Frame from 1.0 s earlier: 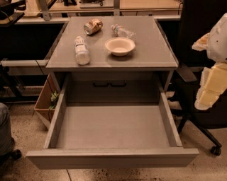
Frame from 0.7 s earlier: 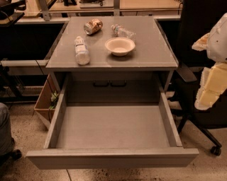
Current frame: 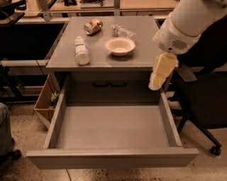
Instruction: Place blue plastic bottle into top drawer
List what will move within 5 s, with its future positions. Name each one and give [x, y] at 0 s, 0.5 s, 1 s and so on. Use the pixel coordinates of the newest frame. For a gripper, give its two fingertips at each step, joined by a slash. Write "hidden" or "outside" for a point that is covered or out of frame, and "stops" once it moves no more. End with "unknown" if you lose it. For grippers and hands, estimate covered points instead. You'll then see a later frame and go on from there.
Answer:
plastic bottle with blue and white label: [82, 51] [82, 51] [82, 51] [82, 51] [82, 51] [82, 51] [82, 51] [81, 51] [79, 53] [80, 54] [86, 61]
robot gripper with yellow fingers: [154, 88]/[156, 70] [116, 74]/[120, 59] [92, 68]/[96, 53] [89, 65]/[94, 51] [81, 63]/[91, 49] [72, 61]/[88, 47] [63, 58]/[85, 46] [64, 62]/[85, 49] [68, 62]/[80, 52] [75, 62]/[82, 53] [82, 69]/[89, 59]

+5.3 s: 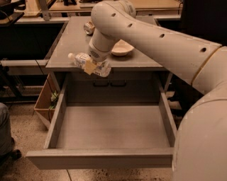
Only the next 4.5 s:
plastic bottle with blue and white label: [90, 65] [91, 67] [91, 74] [95, 87] [96, 94] [99, 103] [104, 118] [105, 122] [105, 124] [104, 124]
robot gripper with yellow fingers: [88, 73]/[93, 64] [88, 76]/[94, 66] [89, 83]/[95, 73] [95, 97]/[100, 86] [98, 104]/[102, 92] [101, 113]/[105, 102] [106, 128]/[109, 117] [107, 131]/[111, 121] [106, 134]/[111, 120] [105, 137]/[110, 117]

